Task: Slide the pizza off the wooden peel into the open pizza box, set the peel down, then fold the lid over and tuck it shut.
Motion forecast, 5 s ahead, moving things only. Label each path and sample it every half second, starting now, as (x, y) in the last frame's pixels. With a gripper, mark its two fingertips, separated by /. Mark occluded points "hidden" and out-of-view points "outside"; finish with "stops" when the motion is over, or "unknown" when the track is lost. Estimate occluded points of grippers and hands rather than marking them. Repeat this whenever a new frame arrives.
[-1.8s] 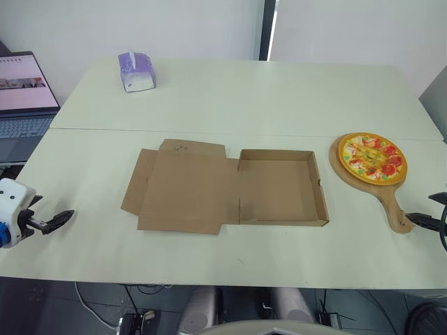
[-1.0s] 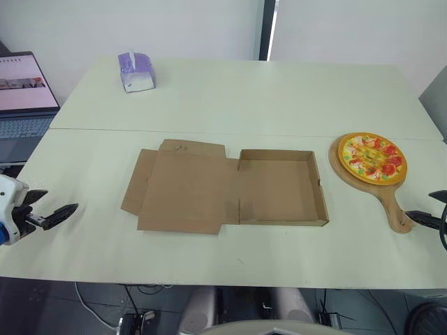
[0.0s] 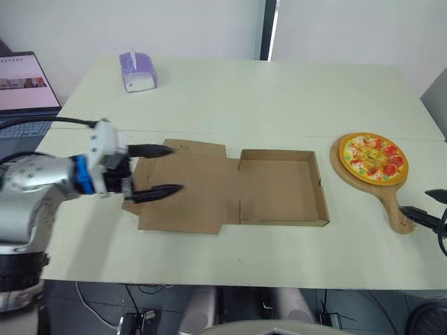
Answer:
toy pizza: (372, 158) (372, 158) (372, 158) (369, 154) (368, 139) (340, 138) (311, 142) (306, 149) (297, 164) (288, 179) (281, 191)
wooden pizza peel: (372, 174) (372, 174) (372, 174) (369, 169) (366, 155) (342, 151) (318, 150) (319, 152) (337, 152) (355, 152) (370, 154)
left gripper: (176, 150)/(184, 186) (237, 175)/(228, 224) (242, 177)/(234, 228) (243, 175)/(236, 226) (233, 162)/(231, 209) (219, 157)/(220, 202) (207, 155)/(210, 199) (209, 156)/(212, 201) (219, 156)/(221, 202) (229, 155)/(229, 203) (231, 155)/(232, 203)
right gripper: (425, 192)/(398, 207) (407, 184)/(379, 192) (400, 195)/(373, 201) (386, 195)/(380, 198) (385, 181)/(378, 185) (374, 171)/(366, 180) (363, 162)/(355, 176) (363, 159)/(357, 173) (375, 167)/(368, 178) (386, 175)/(379, 183) (390, 177)/(383, 185)

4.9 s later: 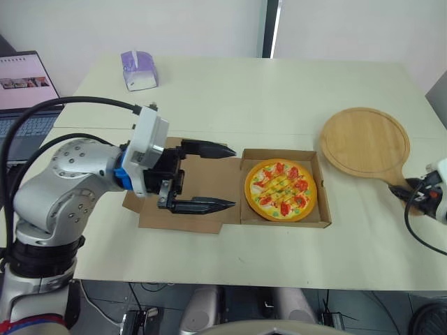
toy pizza: (281, 191) (281, 191) (281, 191) (281, 191) (281, 191) (281, 191) (281, 191) (261, 186) (256, 188) (254, 193) (254, 189)
wooden pizza peel: (370, 152) (369, 160) (369, 168) (368, 173) stops
cardboard pizza box: (224, 187) (224, 187) (224, 187) (224, 187) (224, 187) (224, 187) (224, 185) (209, 161) (221, 150) (239, 143) (252, 135)
left gripper: (237, 154)/(236, 204) (206, 160)/(218, 198) (176, 166)/(199, 193) (157, 183)/(178, 200) (154, 215)/(153, 226) (154, 208)/(154, 220) (154, 212)/(154, 216) (138, 160)/(139, 163) (156, 129)/(155, 131) (183, 103)/(182, 105) (203, 89)/(202, 91)
right gripper: (395, 181)/(388, 186) (369, 161)/(360, 177) (343, 141)/(332, 169) (312, 134)/(305, 170) (275, 145)/(281, 187) (277, 147)/(282, 188) (279, 140)/(281, 181) (296, 129)/(288, 149) (297, 164)/(294, 166) (305, 169)/(301, 174) (315, 140)/(305, 151)

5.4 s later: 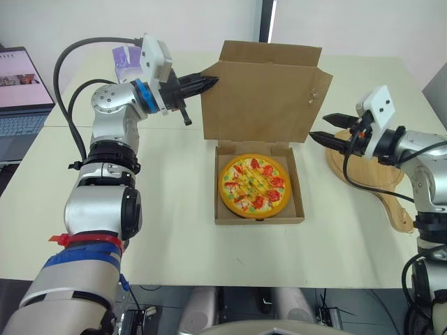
toy pizza: (254, 186) (255, 186) (256, 186) (258, 186) (257, 186) (256, 186) (256, 186) (256, 185) (253, 179) (250, 174) (247, 173)
cardboard pizza box: (263, 128) (263, 131) (265, 133) (265, 137) (264, 137) (264, 136) (266, 134) (264, 129) (262, 126) (261, 123) (255, 125)
left gripper: (219, 78)/(217, 80) (219, 84)/(218, 86) (219, 85)/(219, 87) (219, 92)/(218, 94) (221, 91)/(220, 93) (224, 89)/(223, 91) (227, 85)/(227, 88) (226, 72)/(226, 75) (224, 72)/(224, 74) (222, 71)/(223, 74) (216, 76)/(216, 79)
right gripper: (322, 117)/(309, 133) (319, 105)/(306, 115) (307, 110)/(302, 112) (328, 103)/(309, 107) (324, 97)/(314, 99) (321, 92)/(317, 94) (318, 92)/(315, 94) (317, 87)/(315, 89) (315, 85)/(312, 87) (313, 84)/(310, 86) (307, 88)/(304, 90)

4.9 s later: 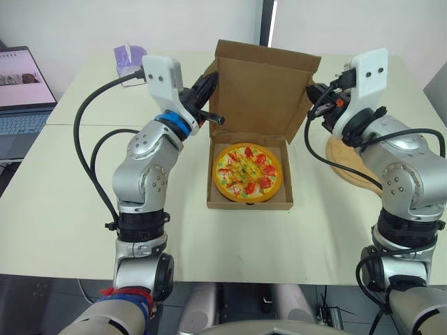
cardboard pizza box: (256, 122) (252, 135) (251, 143) (249, 147) (248, 152) (248, 163) (248, 175) stops
left gripper: (217, 71)/(218, 74) (211, 90)/(212, 93) (208, 100)/(210, 103) (208, 103)/(209, 106) (207, 109)/(208, 112) (207, 128)/(208, 131) (199, 158)/(202, 165) (173, 154)/(183, 177) (192, 146)/(197, 160) (230, 148)/(230, 151) (234, 156)/(234, 159)
right gripper: (309, 85)/(306, 87) (300, 97)/(298, 99) (296, 106)/(294, 108) (294, 109)/(291, 111) (291, 115)/(288, 117) (290, 131)/(287, 134) (296, 159)/(290, 167) (324, 164)/(307, 184) (328, 147)/(311, 178) (296, 142)/(286, 177) (290, 154)/(284, 191)

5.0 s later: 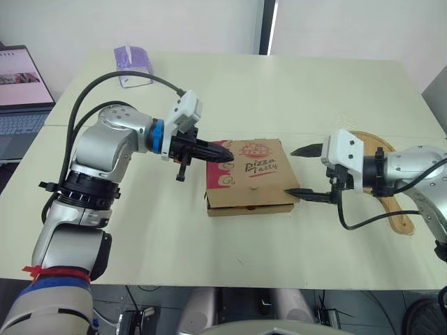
left gripper: (234, 156)/(234, 159) (236, 161)/(235, 164) (237, 165)/(236, 167) (237, 172)/(236, 174) (233, 186)/(233, 189) stops
right gripper: (290, 154)/(284, 191) (293, 154)/(286, 191) (283, 165)/(279, 202) (279, 158)/(273, 195) (278, 163)/(272, 199) (314, 156)/(306, 178) (291, 189)/(290, 194) (294, 187)/(292, 195) (302, 166)/(296, 188) (281, 166)/(275, 200) (281, 162)/(275, 197)

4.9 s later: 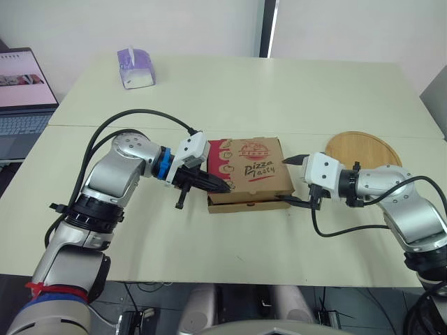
left gripper: (231, 188)/(230, 191) (230, 191)/(229, 193) (230, 191)/(230, 193) (217, 184)/(216, 187) (205, 182)/(204, 185) (207, 190)/(206, 192) (212, 183)/(212, 186) (225, 174)/(225, 177) stops
right gripper: (281, 161)/(275, 195) (281, 167)/(275, 201) (278, 161)/(269, 195) (271, 167)/(266, 186) (266, 177)/(265, 180) (265, 178)/(265, 181) (268, 178)/(267, 182) (271, 174)/(269, 190) (272, 167)/(268, 202) (272, 156)/(265, 191) (272, 154)/(264, 188)

